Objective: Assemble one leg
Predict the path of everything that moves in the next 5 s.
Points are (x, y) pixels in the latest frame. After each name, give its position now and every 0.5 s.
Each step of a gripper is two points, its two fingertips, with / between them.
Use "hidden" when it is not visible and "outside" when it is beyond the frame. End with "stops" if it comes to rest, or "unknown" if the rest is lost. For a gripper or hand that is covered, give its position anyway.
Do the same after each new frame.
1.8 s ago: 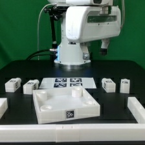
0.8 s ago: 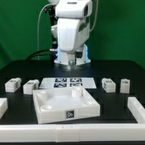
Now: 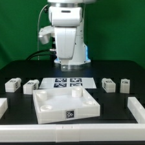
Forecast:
white square tabletop: (65, 104) (65, 104) (65, 104) (65, 104) (64, 104) (63, 103) (63, 103) (74, 104) (88, 106) (104, 113) (107, 114)
gripper: (65, 69)/(65, 61) (53, 76)/(51, 67) (57, 90)/(55, 79) (60, 94)/(57, 82) (57, 94)/(57, 91) (57, 91)/(57, 89) (57, 91)/(57, 89) (70, 91)/(70, 90) (81, 93)/(81, 91) (94, 99)/(93, 97) (97, 101)/(97, 99)

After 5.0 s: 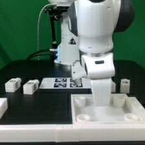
gripper: (97, 101)/(97, 99) (97, 104)/(95, 96) (99, 105)/(95, 93) (95, 91)/(93, 80) (92, 83)/(93, 73) (86, 82)/(98, 74) (95, 78)/(115, 75) (113, 76)/(132, 74) (111, 74)/(130, 73) (115, 70)/(134, 69) (118, 78)/(137, 77)

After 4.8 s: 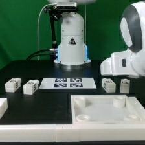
white table leg with tags: (125, 86) (125, 86) (125, 86) (125, 86) (126, 86) (126, 84) (125, 72) (128, 70) (125, 70) (125, 72) (127, 77)
gripper: (117, 74)/(136, 73) (119, 80)/(137, 79) (119, 83)/(137, 83) (118, 86)/(136, 86) (123, 86)/(132, 86) (123, 86)/(131, 86) (121, 69)/(129, 69) (123, 70)/(132, 69) (121, 68)/(130, 67) (121, 69)/(132, 68) (127, 69)/(137, 68)

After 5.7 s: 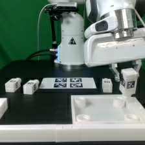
white table leg with tags: (128, 82) (134, 87) (137, 91) (135, 94) (134, 98) (133, 101) (133, 103) stops
gripper: (122, 81)/(133, 79) (122, 83)/(133, 82) (131, 88)/(143, 86) (126, 93)/(137, 91) (128, 93)/(139, 91) (125, 98)/(137, 96) (127, 99)/(138, 98) (122, 99)/outside (121, 100)/outside (120, 101)/outside (121, 100)/outside

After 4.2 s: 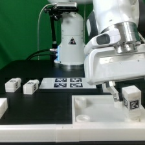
gripper: (121, 100)/outside (119, 101)/(144, 96) (121, 101)/outside (124, 102)/(140, 97) (126, 101)/(138, 98) (124, 100)/(137, 100) (128, 98)/(137, 101) (124, 97)/outside (121, 101)/outside (115, 104)/(142, 98) (121, 103)/(139, 99)

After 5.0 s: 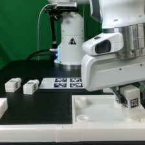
gripper: (121, 103)/(139, 99) (124, 102)/(137, 100) (125, 100)/(137, 102) (134, 99)/(141, 102) (129, 98)/outside (115, 103)/(143, 104) (117, 103)/(144, 99) (119, 103)/(143, 97) (126, 102)/(137, 99) (125, 101)/(138, 101) (132, 100)/(141, 103)

